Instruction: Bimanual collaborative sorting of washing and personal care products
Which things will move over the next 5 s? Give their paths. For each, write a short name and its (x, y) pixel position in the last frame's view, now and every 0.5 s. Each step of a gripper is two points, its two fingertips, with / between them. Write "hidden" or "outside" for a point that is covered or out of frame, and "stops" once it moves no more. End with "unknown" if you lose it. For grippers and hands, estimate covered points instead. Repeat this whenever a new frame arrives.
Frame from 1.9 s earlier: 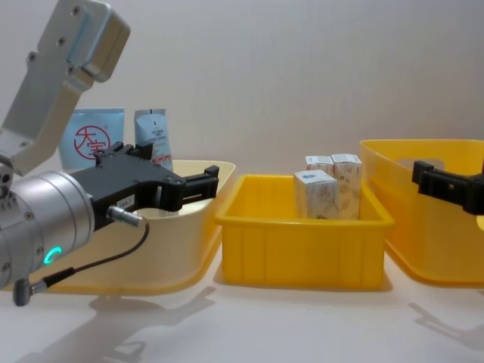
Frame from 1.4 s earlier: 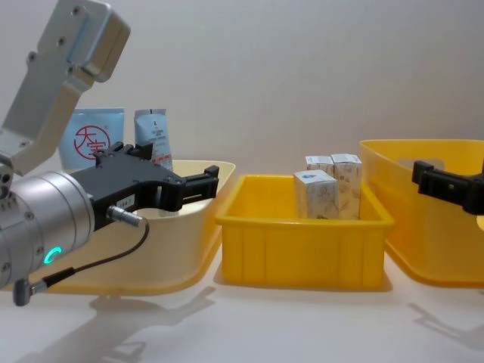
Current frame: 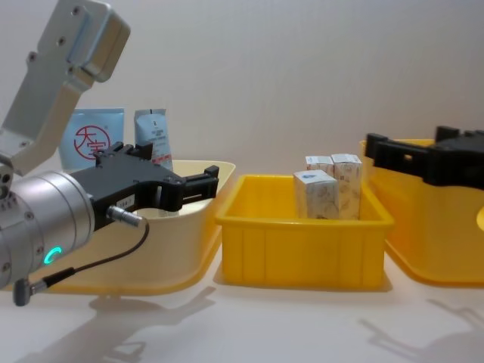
white patterned soap box with blue logo: (316, 219) (316, 219) (316, 219) (316, 219) (316, 219) (316, 219) (316, 219) (315, 219) (305, 217) (300, 218) (300, 205)
right gripper: (370, 147)/(440, 138) (329, 154)/(398, 144) (303, 164)/(370, 152) (297, 170)/(360, 159) (305, 174)/(364, 165) (293, 178)/(349, 168) (278, 192)/(335, 179) (268, 197)/(323, 184) (274, 196)/(308, 187) (276, 195)/(300, 188) (276, 182)/(301, 176)

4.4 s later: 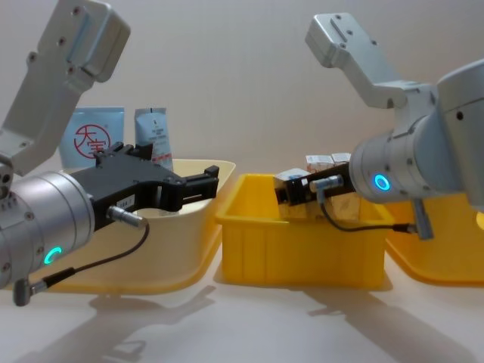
white patterned soap box with blue logo: (300, 218) (298, 217) (309, 158) (375, 87) (446, 32) (481, 67) hidden hidden hidden hidden hidden
left gripper: (214, 181)/(147, 153) (214, 181)/(147, 153) (214, 181)/(147, 153) (214, 181)/(147, 153) (214, 181)/(147, 153) (214, 181)/(147, 153) (214, 180)/(147, 152) (216, 178)/(149, 150) (218, 175)/(151, 147) (226, 172)/(159, 143) (228, 161)/(160, 130)
right gripper: (277, 195)/(300, 188) (275, 194)/(299, 188) (283, 133)/(308, 129) (350, 59)/(375, 57) (422, 0)/(446, 0) (471, 52)/(482, 50) (474, 111)/(482, 109) (472, 122)/(482, 120) (470, 133)/(482, 130) (469, 139)/(482, 136) (469, 139)/(482, 136)

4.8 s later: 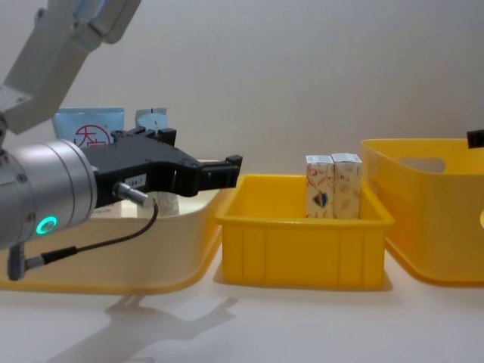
left gripper: (236, 170)/(169, 139) (216, 148)/(145, 116) (176, 144)/(101, 115) (171, 164)/(103, 138) (166, 184)/(105, 160) (173, 183)/(116, 161) (181, 183)/(127, 161) (184, 181)/(136, 163) (179, 179)/(142, 165) (175, 177)/(148, 167) (172, 175)/(152, 169)

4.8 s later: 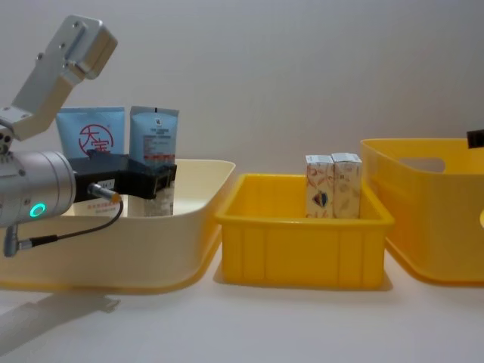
blue and white facial cleanser tube: (151, 186) (151, 186) (152, 182) (156, 171) (162, 158) (166, 138) (169, 111) (182, 75) (192, 60) (211, 45) (233, 28)
left gripper: (172, 175)/(152, 169) (172, 175)/(152, 169) (173, 171)/(154, 164) (178, 158)/(158, 151) (184, 147)/(164, 140) (187, 128)/(167, 121) (189, 101)/(169, 95) (204, 61)/(184, 56) (215, 45)/(194, 42) (234, 26)/(213, 24) (257, 7)/(236, 7)
right gripper: (469, 139)/(482, 136) (469, 139)/(482, 136) (469, 139)/(482, 136) (469, 139)/(482, 136) (469, 139)/(482, 136) (469, 139)/(482, 136) (469, 139)/(482, 136) (456, 116)/(482, 113) (426, 51)/(482, 47) (390, 61)/(450, 50) (340, 85)/(399, 68)

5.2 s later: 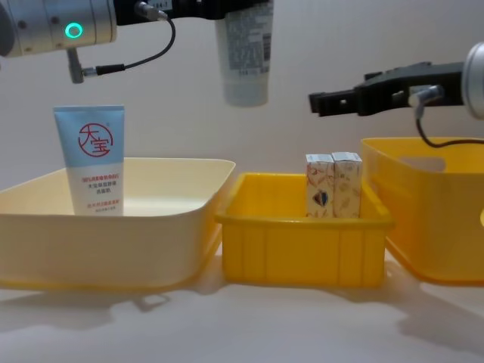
blue and white facial cleanser tube: (244, 20) (256, 15) (264, 19) (267, 23) (264, 25) (260, 25) (259, 25) (259, 25) (259, 25) (270, 22) (317, 15)
left gripper: (268, 0)/(248, 0) (283, 0)/(262, 0) (290, 0)/(269, 0) (294, 0)/(273, 0) (292, 0)/(272, 0) (291, 0)/(270, 0) (290, 0)/(270, 0) (290, 0)/(270, 0) (293, 0)/(267, 0) (299, 0)/(254, 0) (301, 0)/(242, 0)
right gripper: (312, 104)/(368, 85) (271, 86)/(327, 75) (252, 71)/(308, 62) (235, 68)/(289, 59) (226, 70)/(265, 63) (226, 69)/(251, 64) (226, 68)/(250, 63) (226, 67)/(250, 63) (226, 67)/(250, 63) (238, 65)/(261, 60) (286, 59)/(310, 54)

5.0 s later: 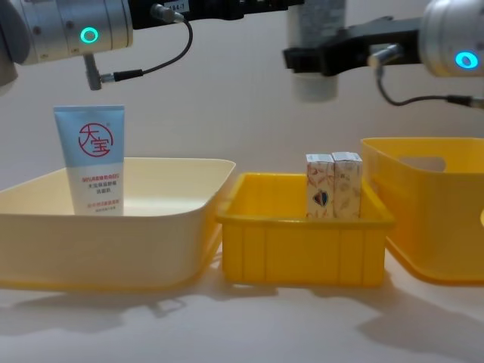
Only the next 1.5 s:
blue and white facial cleanser tube: (317, 15) (409, 4) (476, 2) hidden
right gripper: (286, 59)/(310, 54) (377, 44)/(402, 39) (449, 39)/(473, 34) (476, 56)/(482, 50)

